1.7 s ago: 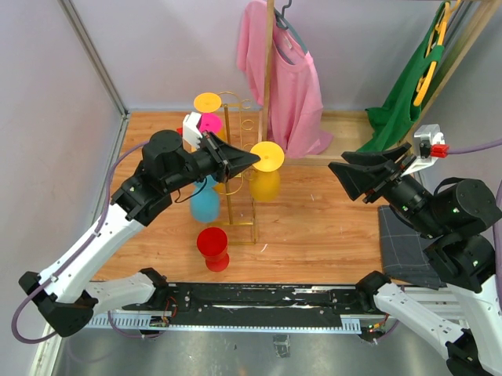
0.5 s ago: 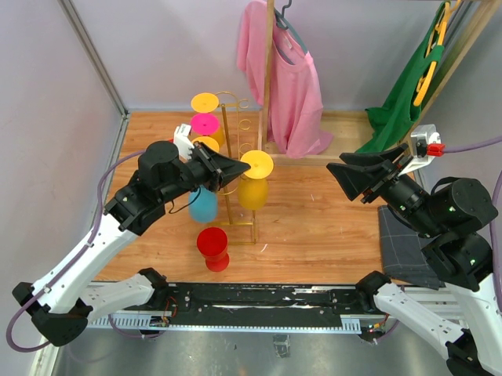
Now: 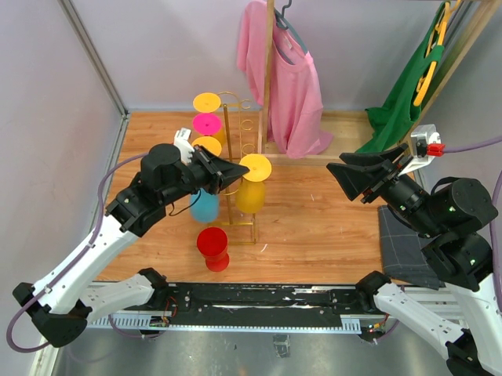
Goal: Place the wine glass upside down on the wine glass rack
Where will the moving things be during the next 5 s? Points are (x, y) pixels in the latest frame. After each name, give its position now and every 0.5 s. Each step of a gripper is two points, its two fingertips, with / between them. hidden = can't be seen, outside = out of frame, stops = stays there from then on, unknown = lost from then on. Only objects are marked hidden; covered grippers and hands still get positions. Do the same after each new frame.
robot's left gripper: (247, 168)/(247, 168) (241, 169)/(241, 169) (239, 172)/(239, 171) (234, 175)/(235, 173) (230, 179)/(231, 176) (213, 194)/(215, 191) (194, 218)/(198, 216) (188, 234)/(194, 232) stops
robot's right gripper: (328, 161)/(339, 153) (327, 161)/(338, 153) (326, 162)/(337, 154) (326, 161)/(337, 153) (326, 162)/(337, 153) (318, 166)/(329, 157) (313, 166)/(324, 158) (311, 168)/(323, 160) stops

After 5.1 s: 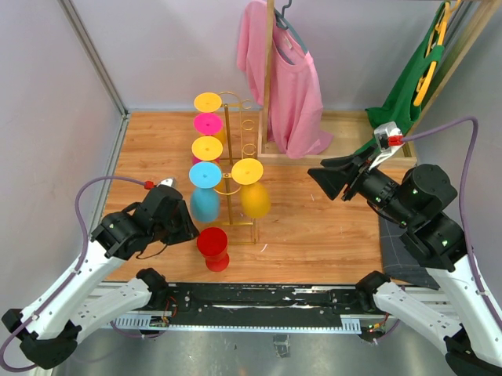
red plastic wine glass: (213, 248) (213, 248) (210, 247) (214, 244) (224, 245) (233, 222) (242, 189) (252, 151) (245, 112) (229, 104) (212, 92)
robot's left gripper: (190, 234)/(198, 232) (192, 239)/(199, 238) (192, 243)/(197, 242) (194, 243)/(194, 243) (202, 242)/(202, 242) (210, 221)/(210, 221) (210, 188)/(210, 188) (221, 152)/(221, 152) (216, 110)/(216, 110) (209, 105)/(209, 105) (196, 98)/(196, 98)
robot's right gripper: (309, 168)/(320, 160) (308, 168)/(320, 160) (308, 168)/(320, 160) (309, 168)/(320, 160) (309, 167)/(320, 160) (307, 167)/(318, 159) (306, 166)/(317, 159) (306, 166)/(317, 158) (311, 165)/(323, 158) (289, 136)/(298, 129) (296, 91)/(292, 85)

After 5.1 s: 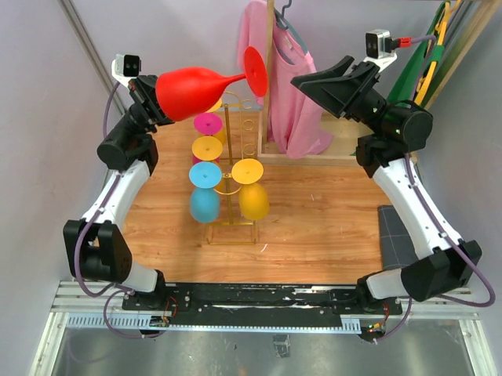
red plastic wine glass: (207, 88) (203, 83) (202, 84) (201, 85) (205, 84) (223, 73) (245, 62) (273, 76) (283, 111) (277, 134) (273, 147)
robot's left gripper: (194, 91)/(194, 91) (191, 87)/(191, 87) (191, 88)/(191, 88) (190, 88)/(190, 88) (195, 89)/(183, 90) (196, 92)/(179, 93) (190, 99)/(173, 102) (187, 101)/(171, 104) (188, 108)/(175, 111) (189, 108)/(177, 110) (191, 109)/(179, 110)
robot's right gripper: (301, 84)/(292, 79) (285, 78)/(270, 75) (262, 71)/(250, 70) (252, 72)/(250, 72) (254, 74)/(251, 73) (261, 75)/(259, 75) (284, 73)/(283, 73) (297, 80)/(296, 80) (295, 110)/(296, 110) (285, 125)/(285, 125) (281, 138)/(281, 138)

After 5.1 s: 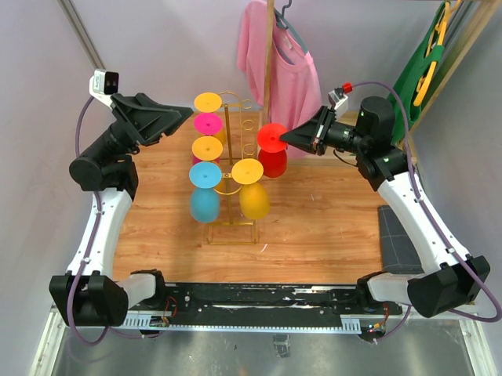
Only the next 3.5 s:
red plastic wine glass: (272, 150) (261, 157) (256, 158) (252, 160) (253, 162) (255, 164) (253, 164) (250, 164)
robot's right gripper: (280, 138)/(280, 139) (268, 144)/(269, 145) (263, 145)/(263, 145) (256, 148)/(256, 149) (254, 149)/(255, 150) (253, 147)/(255, 150) (256, 151)/(260, 156) (267, 151)/(273, 155)

